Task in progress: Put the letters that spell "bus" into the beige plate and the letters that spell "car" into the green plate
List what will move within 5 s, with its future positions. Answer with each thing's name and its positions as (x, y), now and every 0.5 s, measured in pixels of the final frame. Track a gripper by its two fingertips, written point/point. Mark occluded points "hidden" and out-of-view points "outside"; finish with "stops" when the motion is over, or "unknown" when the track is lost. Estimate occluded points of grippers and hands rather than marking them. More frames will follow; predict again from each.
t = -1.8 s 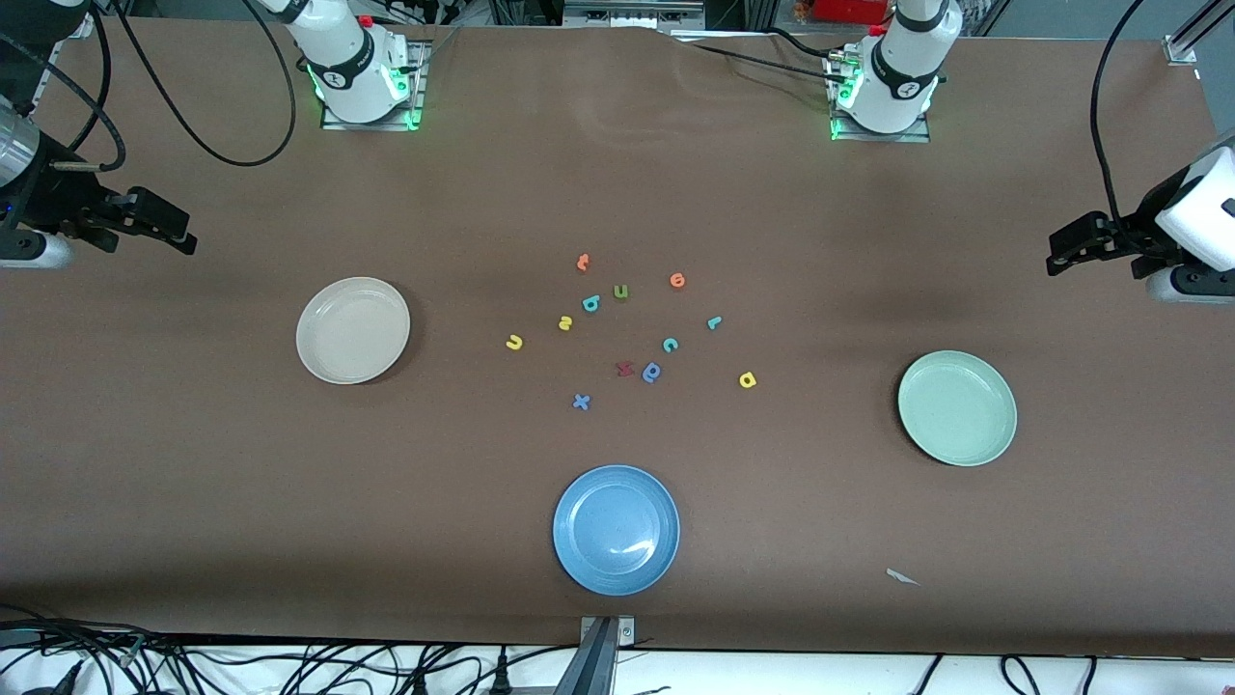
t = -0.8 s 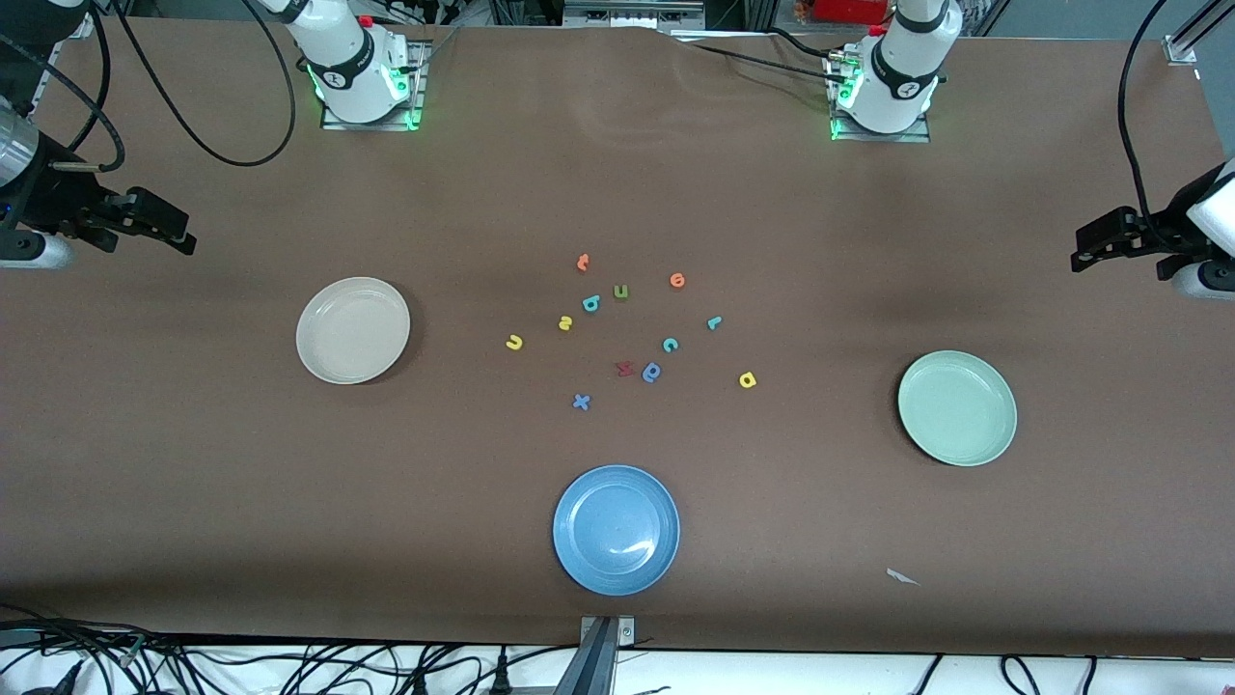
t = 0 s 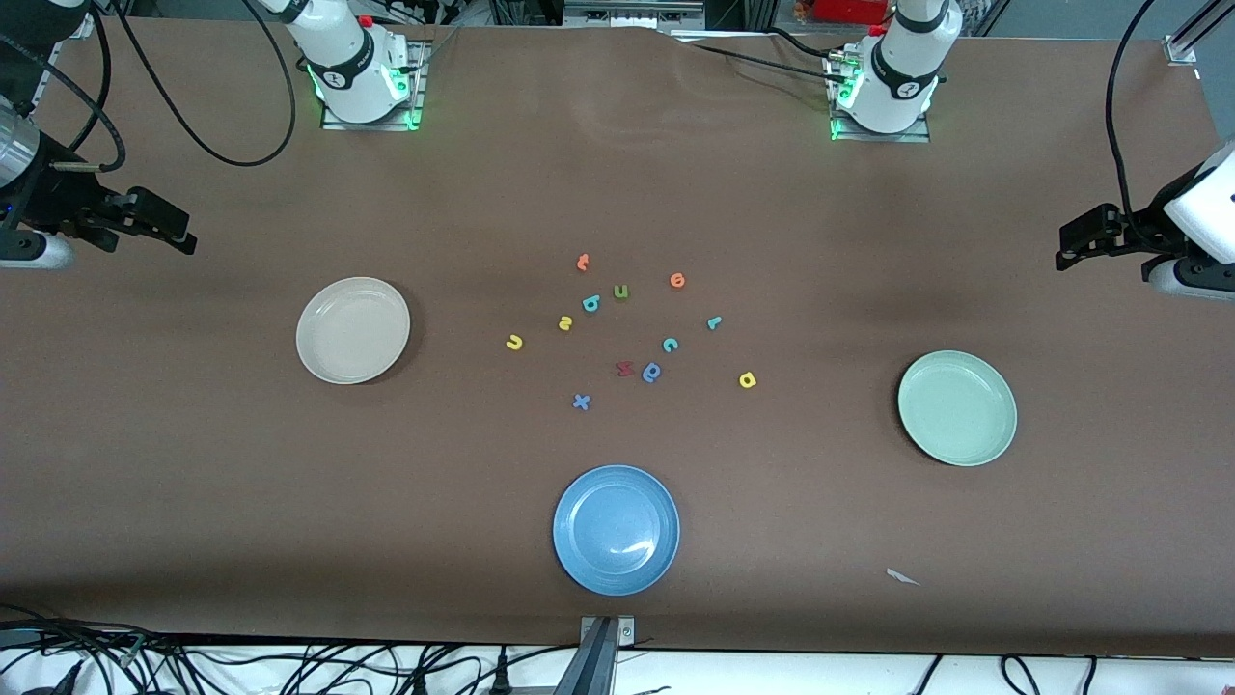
robot's left gripper: (1060, 262)/(1139, 272) (1060, 262)/(1140, 272) (1059, 262)/(1139, 272) (1059, 262)/(1139, 272) (1059, 262)/(1139, 272) (1059, 262)/(1139, 272) (1059, 262)/(1139, 272) (1059, 262)/(1139, 272) (1059, 262)/(1139, 272) (984, 291)/(1058, 299) (827, 373)/(888, 369)
robot's right gripper: (119, 246)/(191, 248) (120, 246)/(192, 248) (123, 246)/(195, 248) (124, 246)/(196, 248) (124, 246)/(196, 248) (124, 246)/(196, 248) (124, 246)/(196, 248) (124, 246)/(196, 247) (169, 252)/(240, 249) (290, 286)/(355, 284) (410, 307)/(466, 320)

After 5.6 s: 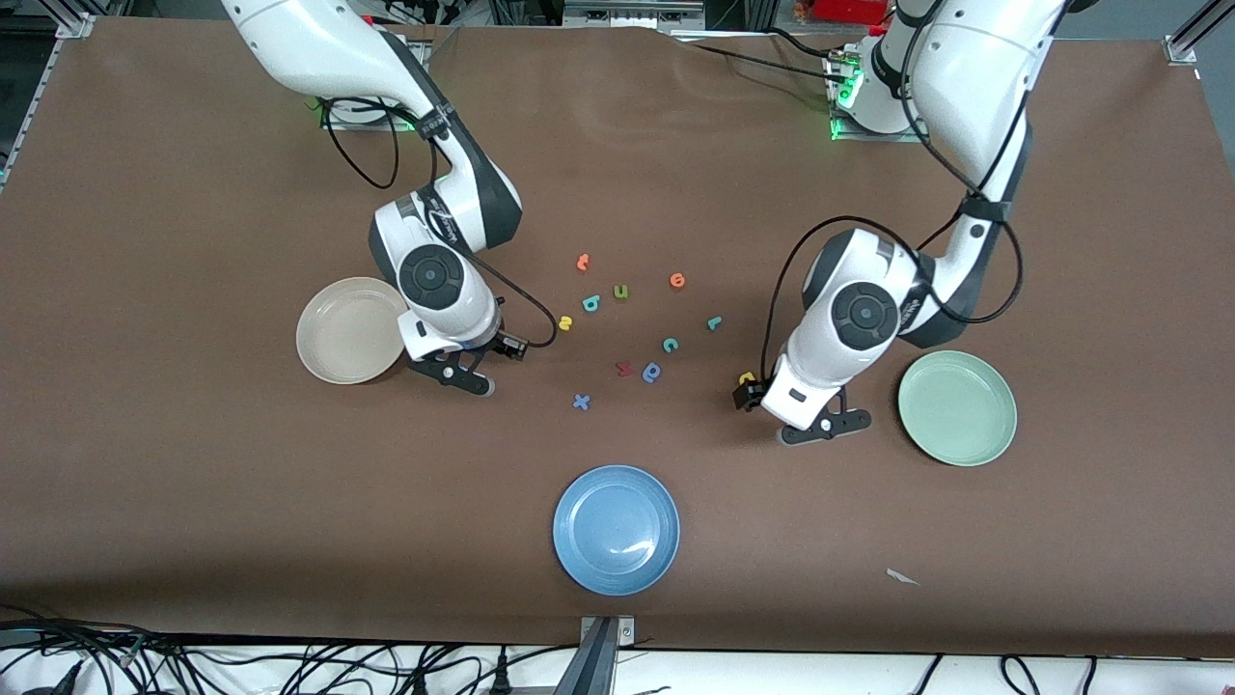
yellow letter a: (747, 380) hidden hidden hidden hidden hidden hidden hidden hidden hidden (946, 419)
robot's left gripper: (747, 405)/(798, 394) (724, 404)/(770, 389) (721, 395)/(761, 379) (723, 393)/(756, 379) (727, 390)/(755, 378) (735, 388)/(752, 381) (740, 384)/(753, 378) (835, 401)/(851, 399) (941, 410)/(958, 413) (918, 410)/(959, 422) (805, 394)/(856, 396)
robot's right gripper: (477, 342)/(510, 354) (495, 341)/(525, 352) (502, 340)/(528, 351) (505, 344)/(518, 349) (409, 341)/(424, 345) (365, 333)/(380, 338) (365, 325)/(413, 346) (476, 313)/(512, 339) (544, 312)/(570, 327) (545, 320)/(571, 335) (553, 319)/(573, 330)

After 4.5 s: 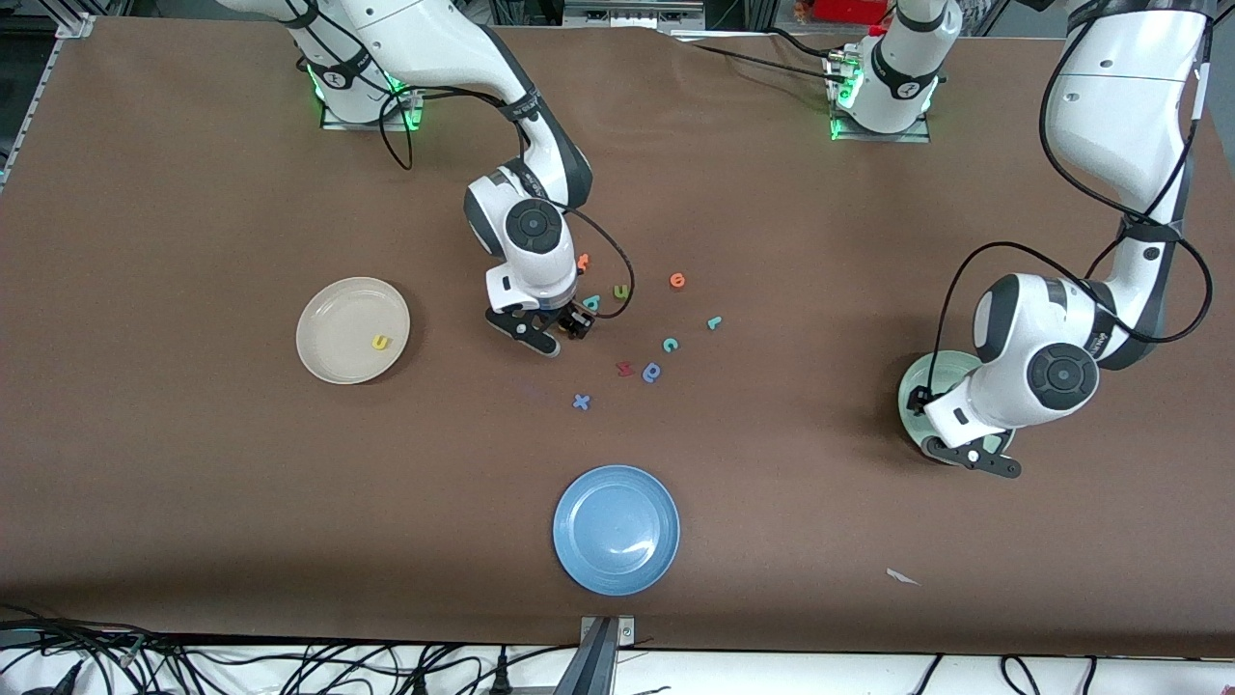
yellow letter s: hidden (563, 324) (560, 326) hidden hidden hidden hidden (353, 307) stops
robot's left gripper: (919, 410)/(959, 422) (808, 395)/(859, 397) (727, 354)/(775, 348) (702, 331)/(747, 322) (700, 327)/(738, 318) (701, 324)/(729, 317) (702, 322)/(722, 317) (702, 322)/(721, 317) (704, 321)/(718, 318) (704, 326)/(718, 322) (753, 349)/(769, 347)
robot's right gripper: (545, 320)/(571, 335) (553, 319)/(573, 330) (550, 326)/(560, 331) (428, 314)/(440, 319) (342, 302)/(354, 305) (331, 298)/(362, 307) (396, 298)/(444, 317) (517, 291)/(546, 324) (580, 295)/(600, 331) (587, 289)/(605, 322) (588, 298)/(598, 316)

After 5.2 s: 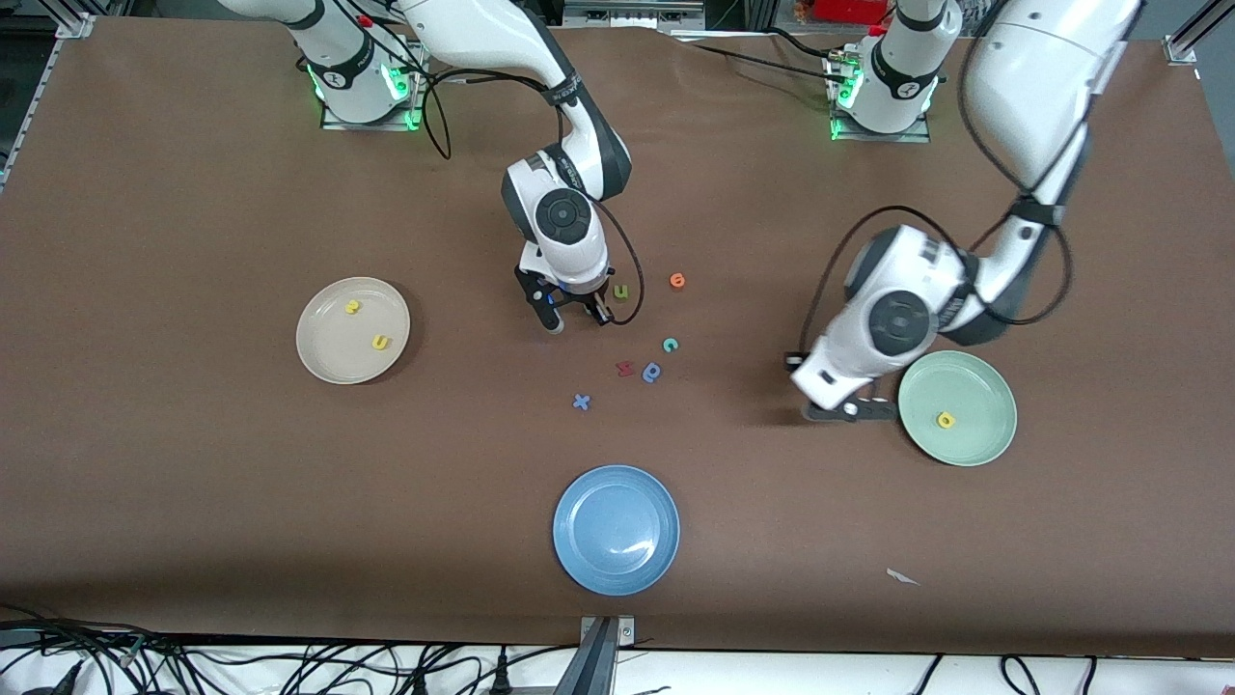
robot's left gripper: (810, 370)/(826, 370) (943, 399)/(960, 404) (920, 411)/(963, 423) (789, 398)/(841, 397) (693, 373)/(740, 360) (656, 359)/(698, 343) (654, 352)/(690, 339) (663, 347)/(691, 337) (666, 345)/(686, 338) (669, 345)/(682, 340) (684, 351)/(698, 346)
robot's right gripper: (589, 302)/(596, 313) (524, 299)/(534, 309) (389, 313)/(403, 320) (362, 303)/(382, 313) (342, 301)/(393, 323) (286, 292)/(348, 310) (225, 290)/(295, 296) (109, 241)/(181, 252) (138, 230)/(210, 236) stops

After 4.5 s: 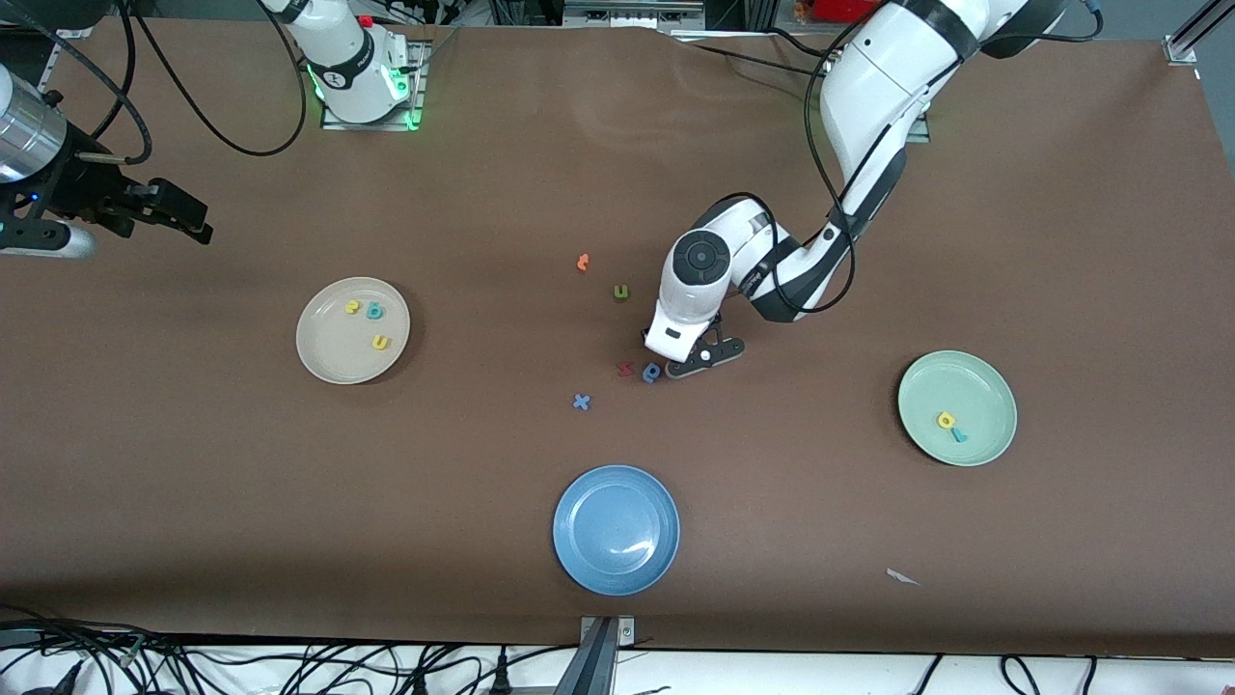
robot's left gripper: (669, 345)/(682, 340) (683, 350)/(697, 346) (793, 379)/(809, 378) (921, 396)/(938, 399) (940, 396)/(974, 405) (928, 397)/(986, 411) (938, 377)/(1001, 386) (1013, 305)/(1088, 308) (1075, 250)/(1160, 254) (1067, 245)/(1151, 250) (1066, 245)/(1150, 250)

